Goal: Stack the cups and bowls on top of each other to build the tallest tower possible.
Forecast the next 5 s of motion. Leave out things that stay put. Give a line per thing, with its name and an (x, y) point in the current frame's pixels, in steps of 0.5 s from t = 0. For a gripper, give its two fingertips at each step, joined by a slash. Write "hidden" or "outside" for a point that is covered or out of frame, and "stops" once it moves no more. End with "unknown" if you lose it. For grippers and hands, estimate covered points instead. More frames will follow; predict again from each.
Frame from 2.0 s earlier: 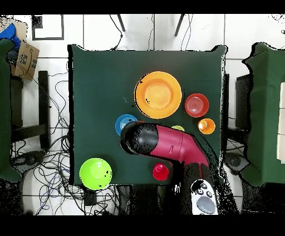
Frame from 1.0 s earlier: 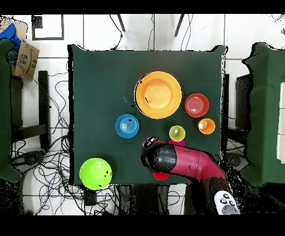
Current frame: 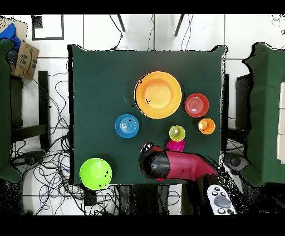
gripper: (152, 147)/(159, 152) (144, 147)/(152, 152) (143, 151)/(150, 156) (147, 156)/(155, 161) (154, 161)/(161, 166) (153, 165)/(160, 170) (147, 170)/(155, 174) (145, 176)/(152, 180) (148, 181)/(155, 185) (152, 179)/(160, 183) (157, 171)/(164, 175)

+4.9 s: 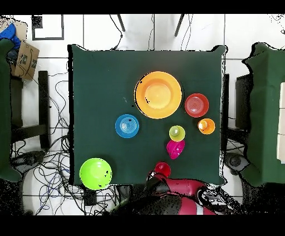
red cup: (163, 170) (165, 166) (164, 160) (163, 151) (159, 148) (157, 149) stops
gripper: (156, 173)/(163, 177) (158, 168)/(165, 171) (157, 164)/(165, 167) (160, 157)/(167, 161) (157, 157)/(165, 162) (156, 160)/(164, 164) (156, 160)/(164, 164) (158, 157)/(165, 161) (166, 150)/(173, 155) (170, 146)/(178, 151) (171, 137)/(179, 143)

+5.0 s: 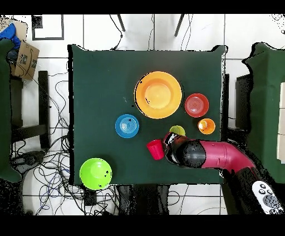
gripper: (171, 138)/(179, 143) (173, 129)/(181, 134) (181, 125)/(188, 129) (184, 126)/(191, 129) (185, 127)/(193, 130) (192, 122)/(201, 125) (198, 111)/(206, 114) (192, 108)/(200, 111) (188, 107)/(196, 110) (190, 109)/(198, 111) (194, 111)/(203, 114)

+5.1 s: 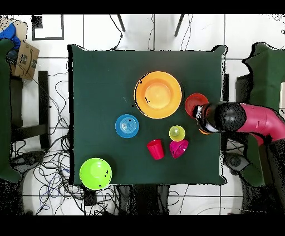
orange cup: (206, 126) (206, 126) (206, 126) (206, 126) hidden hidden hidden (195, 128) (199, 128) (204, 130) (207, 131)
gripper: (196, 112)/(205, 114) (199, 113)/(207, 115) (199, 116)/(208, 119) (197, 120)/(205, 122) (194, 121)/(202, 123) (189, 116)/(196, 118) (184, 116)/(191, 118) (188, 117)/(196, 119) (199, 120)/(207, 122) (206, 122)/(213, 125) (205, 123)/(212, 126)

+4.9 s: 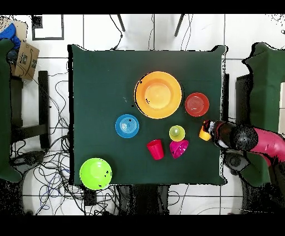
orange cup: (207, 131) (207, 130) (202, 132) (204, 141) (204, 148) (204, 151) stops
gripper: (205, 124)/(212, 127) (202, 120)/(210, 123) (195, 118)/(203, 119) (189, 123)/(197, 124) (188, 128)/(195, 129) (196, 131)/(204, 131) (203, 135)/(212, 135) (201, 142)/(210, 142) (200, 147)/(209, 147) (200, 149)/(209, 150) (199, 151)/(207, 152)

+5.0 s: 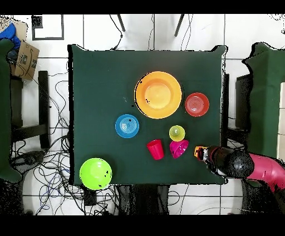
gripper: (199, 151)/(207, 152) (197, 153)/(205, 154) (198, 153)/(206, 154) (199, 153)/(208, 154) (202, 151)/(210, 152) (201, 150)/(209, 151) (201, 151)/(209, 152) (202, 151)/(210, 153) (211, 151)/(220, 152) (216, 157)/(225, 158) (212, 161)/(220, 164)

